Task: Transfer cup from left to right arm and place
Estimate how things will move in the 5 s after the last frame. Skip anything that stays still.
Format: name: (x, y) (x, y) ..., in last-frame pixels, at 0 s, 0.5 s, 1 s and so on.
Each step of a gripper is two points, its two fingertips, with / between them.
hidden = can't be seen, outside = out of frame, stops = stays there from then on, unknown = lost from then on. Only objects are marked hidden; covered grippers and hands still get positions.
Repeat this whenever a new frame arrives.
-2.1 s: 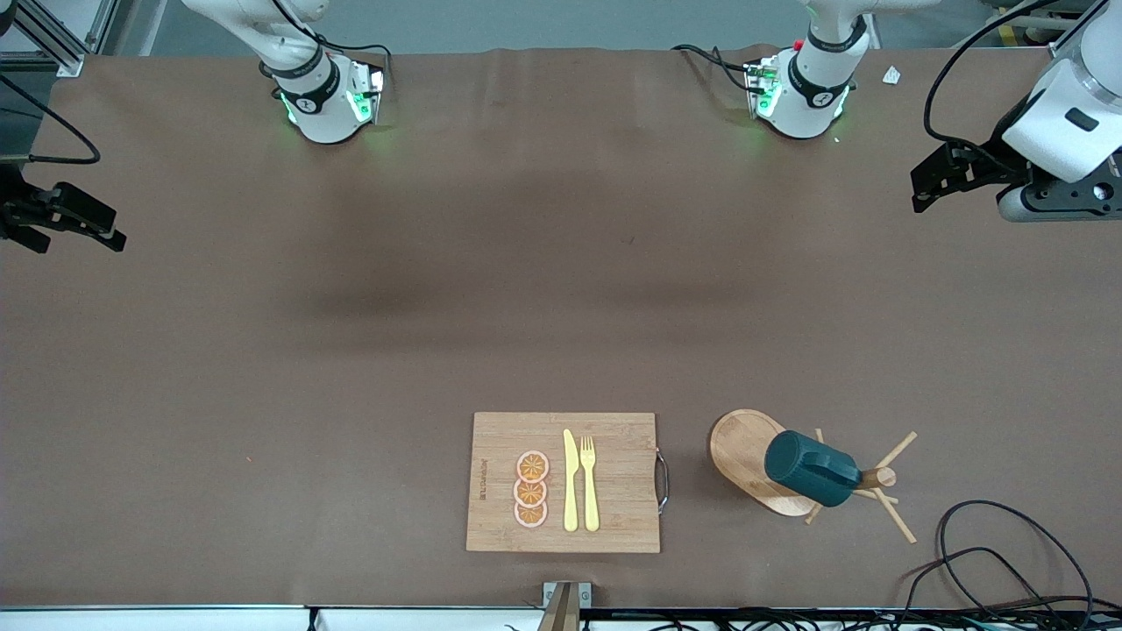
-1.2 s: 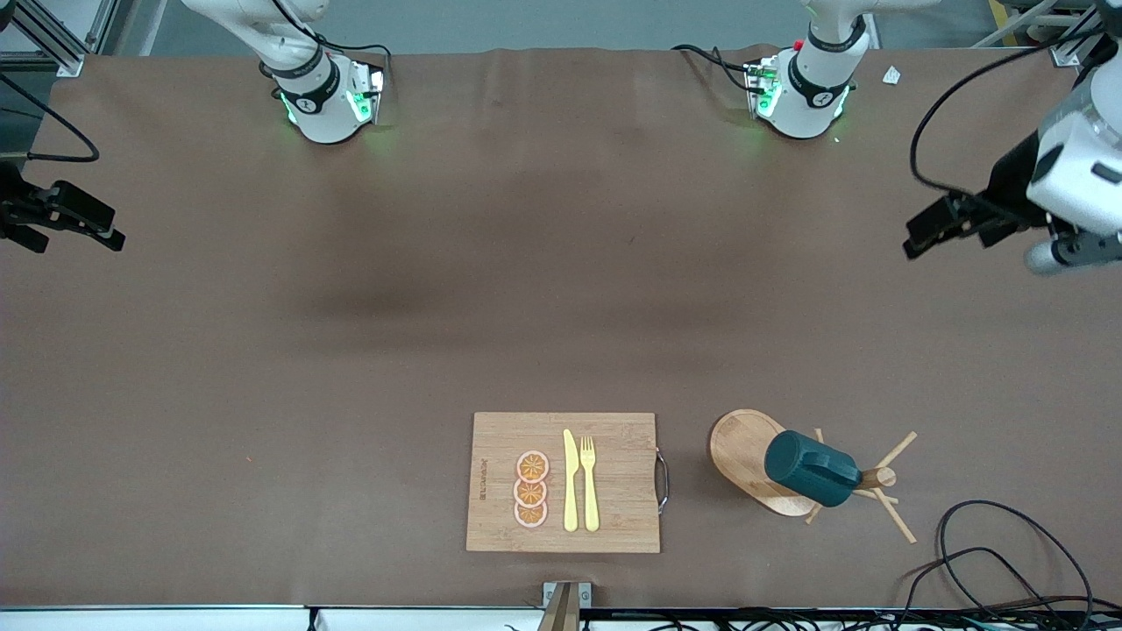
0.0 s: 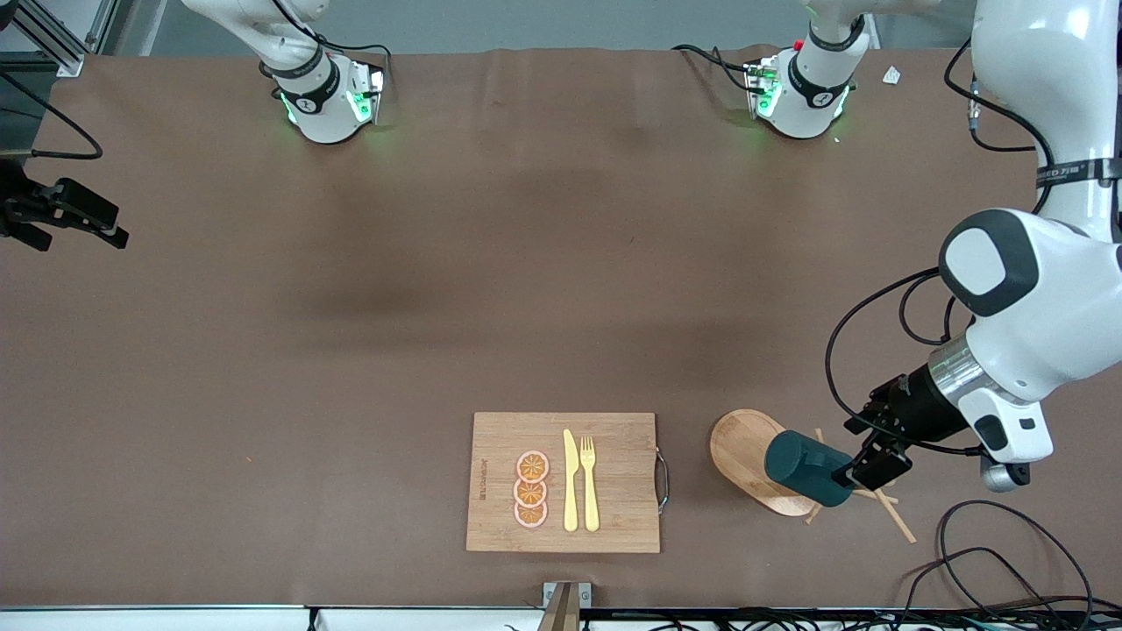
dark teal cup: (812, 468) (812, 468) (812, 473) (812, 479) (812, 482) (807, 484) (766, 472) (681, 427) (594, 380) (550, 330) (558, 298)
robot's left gripper: (838, 479)/(849, 431) (823, 492)/(831, 443) (816, 498)/(824, 450) (807, 501)/(812, 453) (805, 505)/(808, 458) (801, 506)/(802, 462) (761, 496)/(765, 452) (653, 446)/(677, 409) (558, 382)/(596, 356) (519, 333)/(558, 313) (534, 305)/(571, 286)

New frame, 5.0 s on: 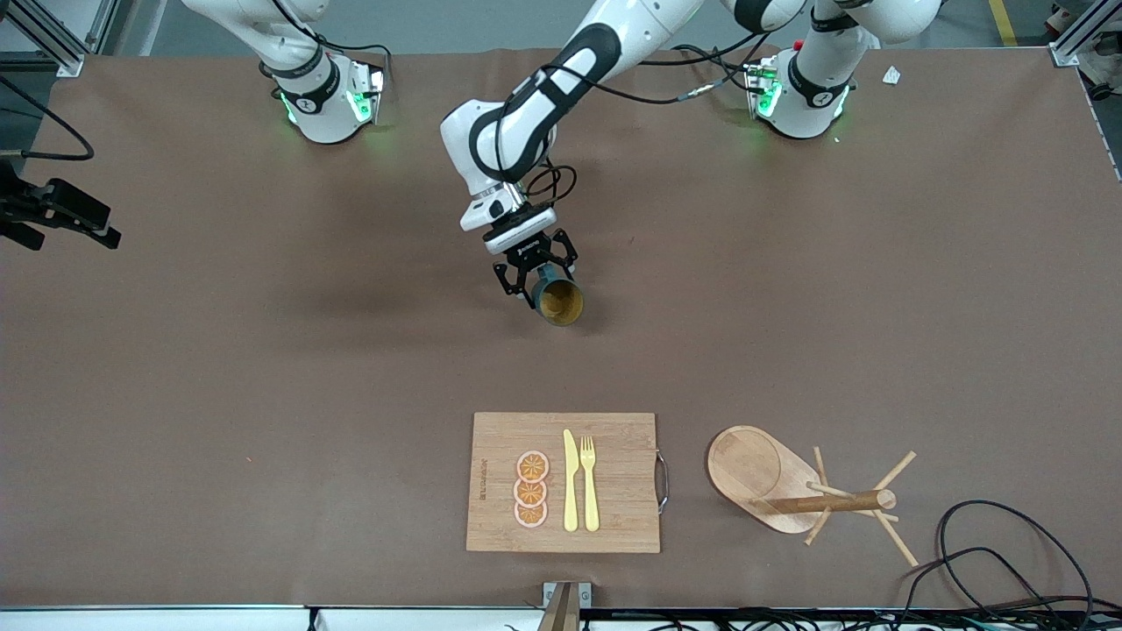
robot's left gripper: (534, 305)/(570, 286) (546, 305)/(581, 286) (532, 294)/(572, 273) (505, 254)/(547, 230) (521, 222)/(570, 192) (666, 271)/(722, 234) (813, 295)/(881, 266) (897, 274)/(976, 256) (951, 225)/(1027, 217) (939, 211)/(1015, 205) (929, 206)/(1006, 204)
robot's right gripper: (44, 243)/(115, 242) (43, 243)/(114, 242) (40, 243)/(112, 242) (37, 242)/(108, 241) (51, 240)/(122, 238) (120, 224)/(188, 228) (281, 176)/(345, 190) (393, 184)/(452, 198) (444, 243)/(498, 253) (489, 266)/(540, 271) (508, 280)/(558, 283)

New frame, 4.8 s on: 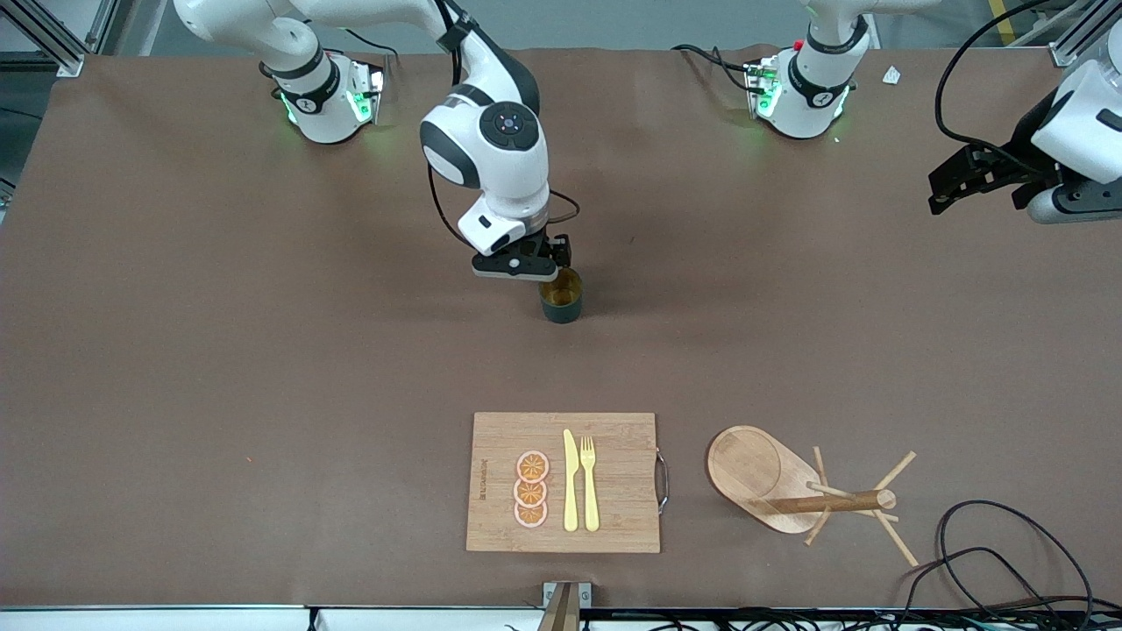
dark teal cup: (561, 293) (561, 293) (561, 293) (561, 293) (561, 293) (561, 293) (561, 293) (561, 293) (559, 294) (544, 300) (499, 300)
robot's right gripper: (501, 271)/(550, 274) (511, 288)/(560, 290) (513, 302)/(560, 303) (513, 306)/(561, 306) (513, 307)/(560, 305) (507, 300)/(554, 299) (512, 298)/(557, 296) (522, 302)/(550, 300) (539, 300)/(541, 300) (526, 306)/(529, 306) (475, 310)/(477, 309)

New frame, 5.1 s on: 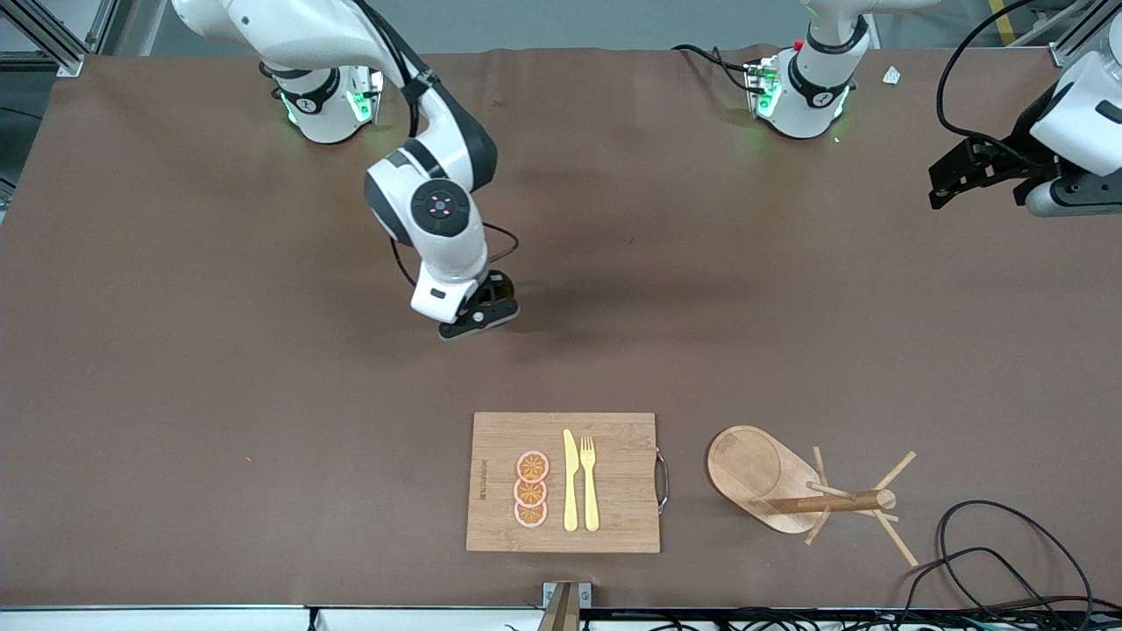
dark teal cup: (493, 300) (400, 298) (317, 297) (285, 295) (254, 291) (257, 288) (270, 288) stops
robot's right gripper: (469, 311)/(471, 310) (381, 310)/(383, 308) (292, 315)/(294, 313) (278, 314)/(279, 312) (233, 310)/(234, 308) (258, 307)/(259, 305) (264, 308)/(264, 306) (270, 315)/(274, 303) (260, 323)/(274, 281) (192, 324)/(218, 276) (139, 285)/(183, 250)

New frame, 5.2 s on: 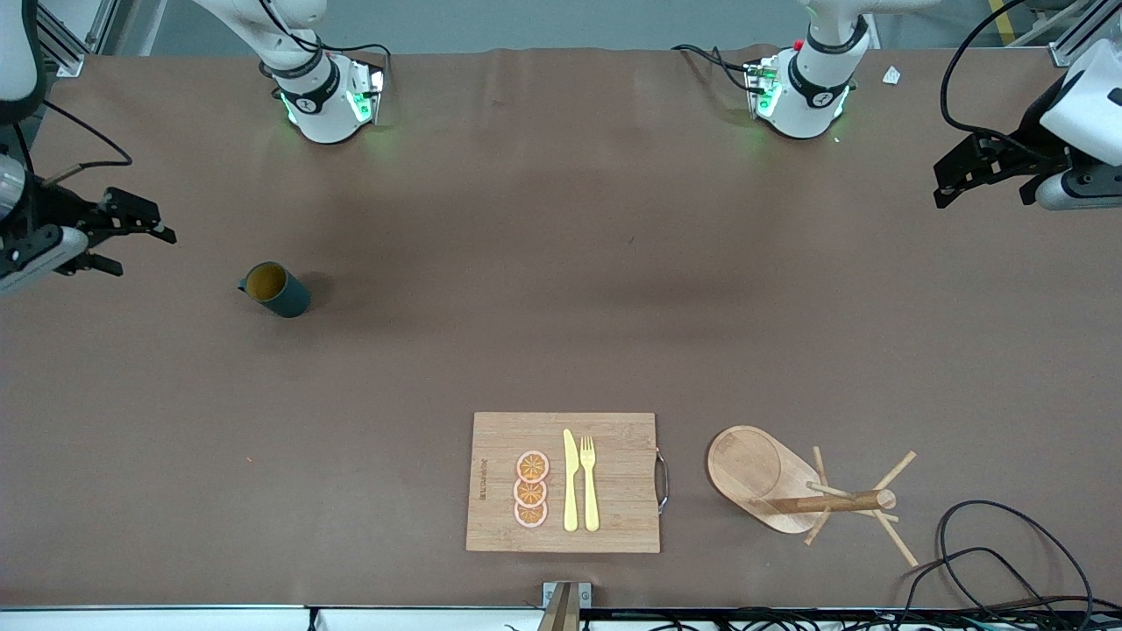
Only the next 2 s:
robot's right gripper: (123, 270)/(173, 240) (96, 239)/(156, 223) (61, 224)/(132, 222) (27, 222)/(97, 233) (17, 218)/(87, 232)

